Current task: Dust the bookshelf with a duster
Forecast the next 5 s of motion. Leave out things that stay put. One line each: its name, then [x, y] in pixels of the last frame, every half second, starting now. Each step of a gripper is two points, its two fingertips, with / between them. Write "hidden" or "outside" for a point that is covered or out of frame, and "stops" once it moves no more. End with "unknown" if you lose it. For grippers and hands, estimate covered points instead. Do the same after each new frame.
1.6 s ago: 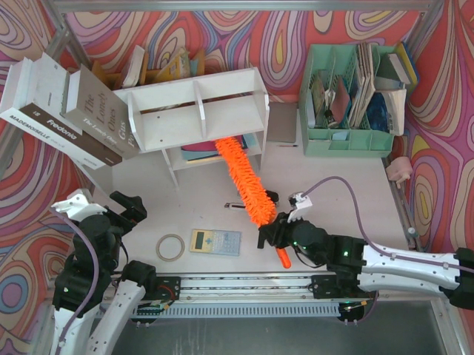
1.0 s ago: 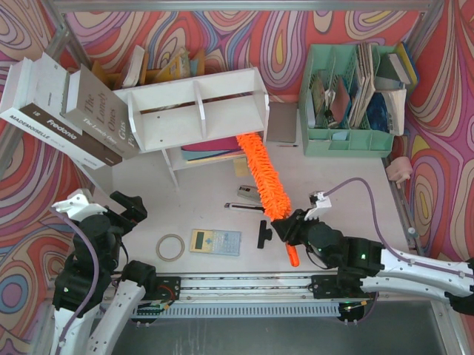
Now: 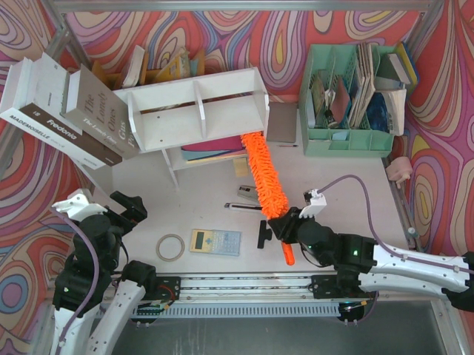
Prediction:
orange fluffy duster: [267, 183] [265, 183] [260, 184] [245, 190] [236, 193] [228, 194] [220, 195] [222, 194] [219, 198] [220, 199] [221, 201]
robot's right gripper: [270, 221]/[275, 221] [270, 223]/[276, 223] [265, 223]/[271, 222] [256, 228]/[262, 226] [251, 231]/[257, 229] [246, 233]/[251, 230] [240, 231]/[245, 228] [241, 228]/[247, 225] [240, 238]/[245, 235] [242, 242]/[247, 239] [244, 241]/[249, 237]

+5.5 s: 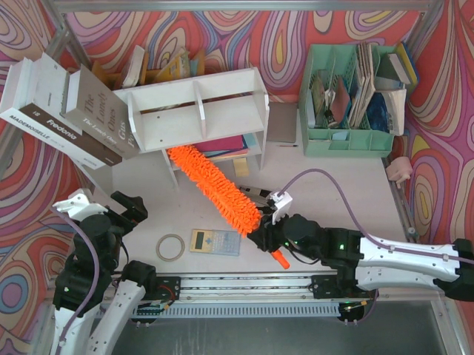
orange fluffy duster: [225, 200] [226, 210] [240, 217] [242, 215] [239, 214] [237, 217] [239, 223] [243, 230] [243, 223] [251, 223] [262, 210]
robot's right gripper: [248, 236]/[253, 232] [252, 251]/[257, 247] [270, 253]/[274, 249] [269, 253]/[274, 247] [275, 243]/[279, 238] [269, 254]/[274, 249] [268, 247]/[272, 242] [269, 257]/[273, 252] [270, 247]/[275, 242] [273, 252]/[278, 248] [283, 241]/[289, 238]

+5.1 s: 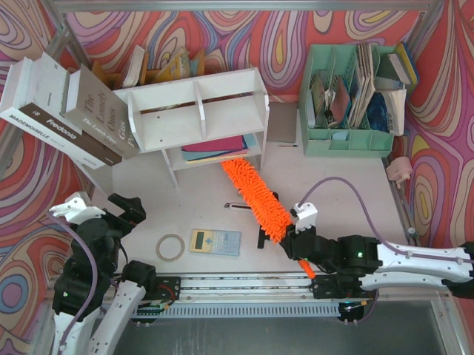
orange fluffy duster: [265, 207] [228, 214] [236, 209] [242, 207] [254, 205] [269, 202] [269, 202] [270, 199] [269, 202] [269, 202] [259, 203]
robot's right gripper: [281, 242]/[287, 239] [250, 247]/[255, 243] [251, 244]/[256, 240] [275, 238]/[281, 237] [257, 242]/[262, 239] [276, 239]/[282, 238] [274, 239]/[280, 239] [276, 239]/[282, 239] [276, 231]/[282, 231] [276, 235]/[282, 234] [272, 236]/[278, 235]

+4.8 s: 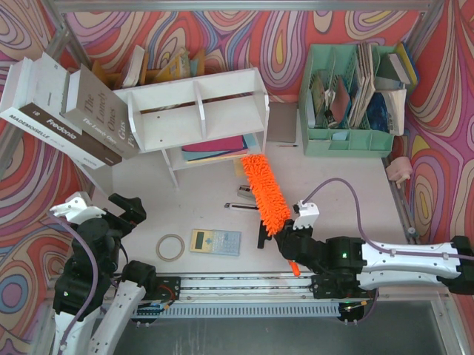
orange fluffy duster: [270, 200] [238, 207] [246, 204] [245, 204] [230, 210] [241, 207] [257, 202] [238, 207] [224, 211] stops
robot's right gripper: [276, 235]/[282, 234] [256, 240]/[261, 238] [249, 242]/[255, 239] [275, 235]/[281, 234] [250, 244]/[255, 240] [255, 241]/[260, 238] [271, 235]/[277, 235] [247, 247]/[252, 243] stops

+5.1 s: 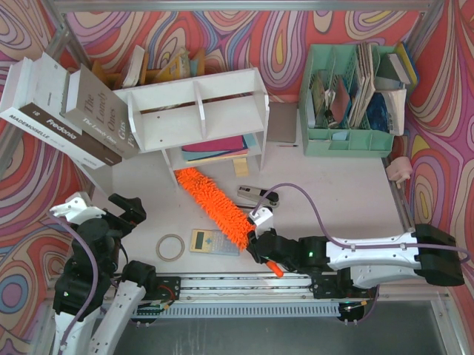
orange fluffy duster: [222, 212] [222, 212] [221, 211] [237, 203] [254, 198] [261, 197] [264, 198] [244, 207] [228, 215] [232, 220] [238, 224]
robot's right gripper: [247, 247]/[253, 243] [255, 238]/[261, 236] [244, 245]/[249, 242] [258, 236]/[264, 234] [257, 237]/[263, 235] [257, 237]/[263, 234] [274, 233]/[280, 232] [261, 242]/[266, 238] [256, 247]/[261, 242] [258, 250]/[263, 246] [265, 251]/[269, 246]

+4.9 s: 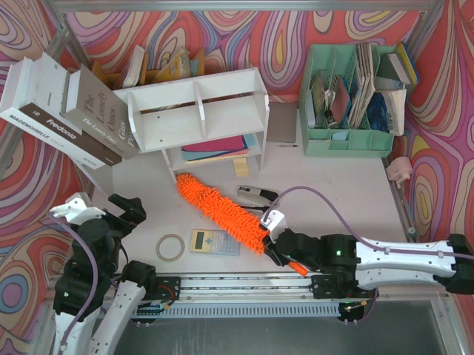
orange fluffy duster: [240, 225] [230, 222] [227, 219] [224, 221] [210, 216] [192, 208] [174, 200] [167, 220] [170, 194] [169, 202] [170, 197]
robot's left gripper: [114, 215]/[137, 199] [115, 215]/[138, 198] [115, 214]/[138, 198] [115, 214]/[138, 198] [112, 216]/[134, 199] [108, 218]/[130, 202] stops
robot's right gripper: [265, 251]/[269, 246] [263, 249]/[266, 243] [261, 241]/[265, 235] [253, 250]/[258, 245] [226, 240]/[231, 236] [186, 232]/[193, 229] [183, 239]/[190, 237] [175, 240]/[183, 237] [184, 236]/[191, 235] [182, 243]/[189, 241] [183, 239]/[190, 237]

